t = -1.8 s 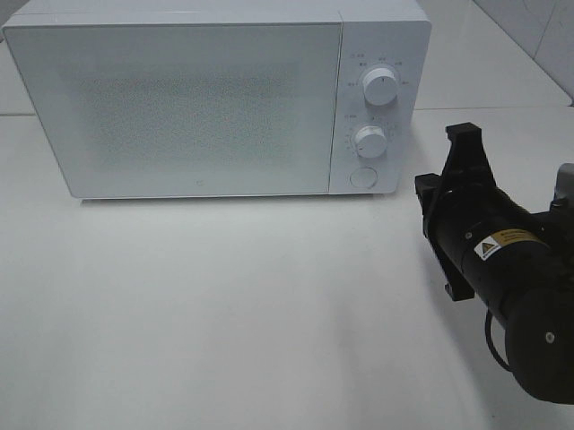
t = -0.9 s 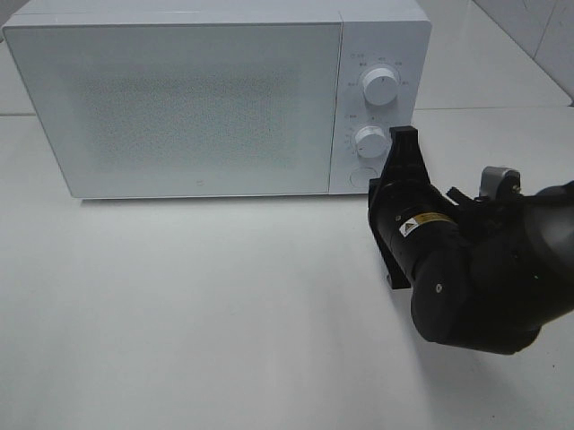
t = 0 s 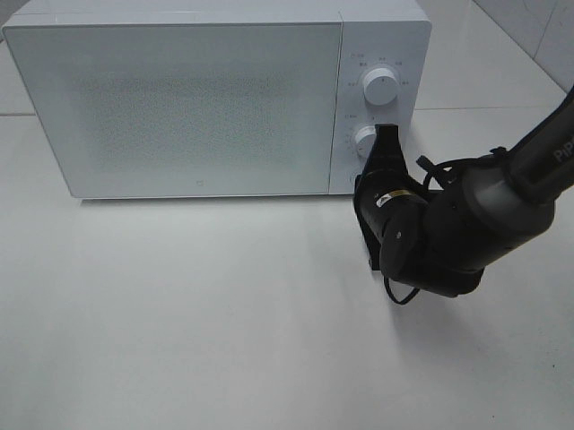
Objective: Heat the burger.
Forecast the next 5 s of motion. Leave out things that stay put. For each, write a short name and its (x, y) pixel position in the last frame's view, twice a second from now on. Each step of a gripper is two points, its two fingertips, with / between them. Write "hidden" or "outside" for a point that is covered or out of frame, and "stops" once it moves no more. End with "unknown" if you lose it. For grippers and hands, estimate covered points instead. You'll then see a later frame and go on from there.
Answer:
white microwave door: (186, 111) (186, 111) (186, 111) (186, 111) (186, 111) (182, 120) (157, 166) (101, 209) (59, 229) stops
right gripper: (364, 180)/(366, 187) (364, 177)/(366, 185) (361, 176)/(363, 183) (361, 176)/(363, 183) (362, 175)/(363, 182) (362, 174)/(363, 181) (361, 173)/(362, 180) (361, 171)/(362, 177) (359, 169)/(361, 176) (368, 188)/(371, 195) (363, 190)/(358, 204)

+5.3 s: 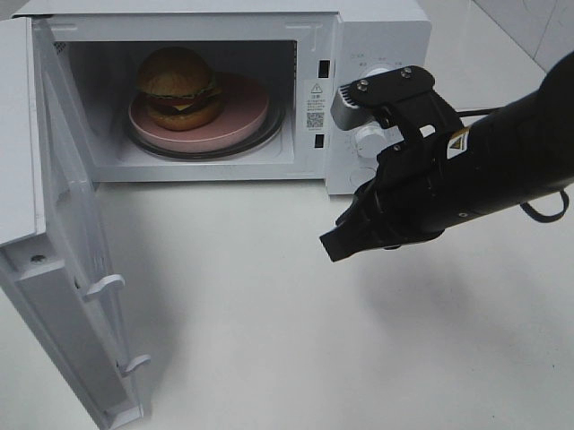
right gripper: (360, 191)/(350, 210) (387, 197)/(380, 215) (390, 195)/(391, 222) (365, 186)/(364, 211) (339, 176)/(337, 200) (297, 164)/(295, 188) (258, 155)/(257, 180) (231, 148)/(229, 174) (211, 140)/(210, 169) (206, 139)/(205, 163) (210, 142)/(209, 160)

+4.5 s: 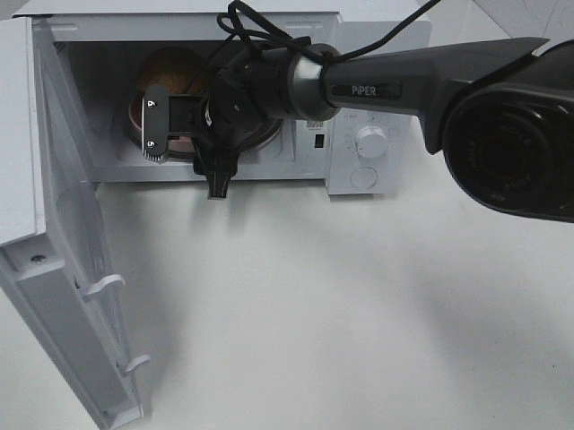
pink plate: (199, 112) (208, 115) (218, 118) (220, 123) (216, 129) (214, 140) (233, 164) (260, 176) (298, 184) (370, 188) (459, 207)
burger: (179, 90) (189, 91) (199, 93) (200, 96) (192, 101) (189, 112) (204, 137) (230, 145) (265, 149) (333, 147) (426, 159)
right gripper: (206, 139)/(205, 163) (210, 142)/(209, 160) (215, 146)/(213, 157) (219, 151)/(219, 160) (224, 160)/(224, 169) (230, 173)/(230, 183) (260, 199)/(261, 210) (297, 214)/(298, 225) (350, 227)/(351, 239) (436, 237)/(437, 250) (530, 254)/(530, 268)

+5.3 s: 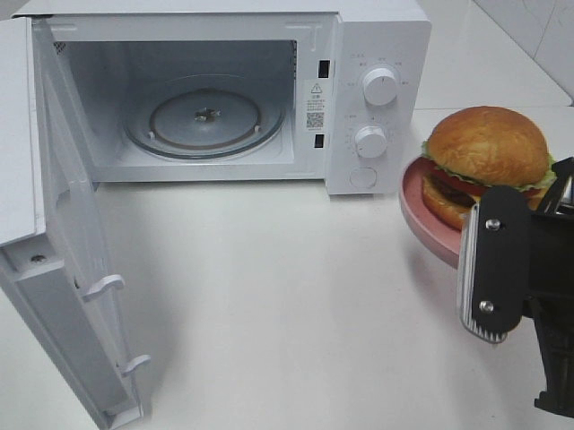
pink plate: (511, 217) hidden hidden hidden hidden hidden hidden hidden (563, 303) stops
right gripper: (570, 260)/(570, 272) outside outside outside outside outside (570, 312)/(565, 322) (567, 310)/(557, 324) (565, 305)/(533, 332) (548, 271)/(523, 317) (506, 238)/(519, 306)

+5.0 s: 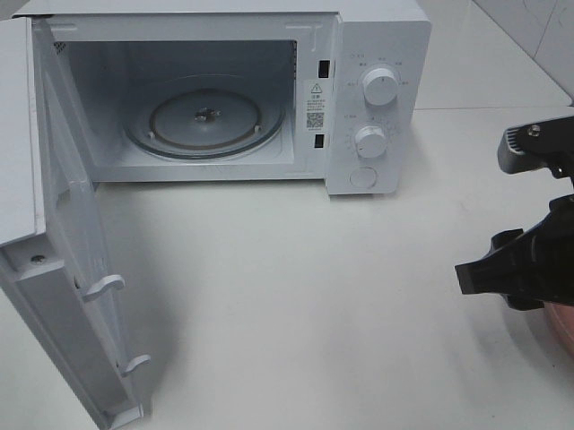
right gripper: (504, 237)/(518, 305) (535, 249)/(529, 322) outside outside outside outside outside outside outside outside outside

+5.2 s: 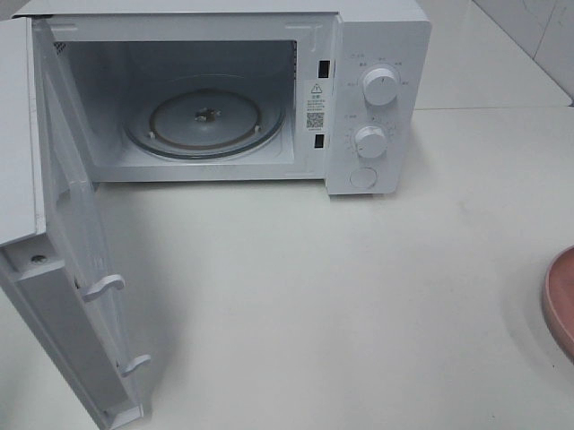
white microwave door: (59, 229) (59, 229) (59, 229) (59, 229) (96, 204) (140, 174) (175, 148) (180, 133) (185, 118) (186, 113) (186, 111)
left gripper: outside outside outside outside outside outside (108, 111)/(103, 140) (148, 100)/(152, 125) (189, 89)/(202, 110) (236, 85)/(252, 106) (275, 83)/(292, 106)

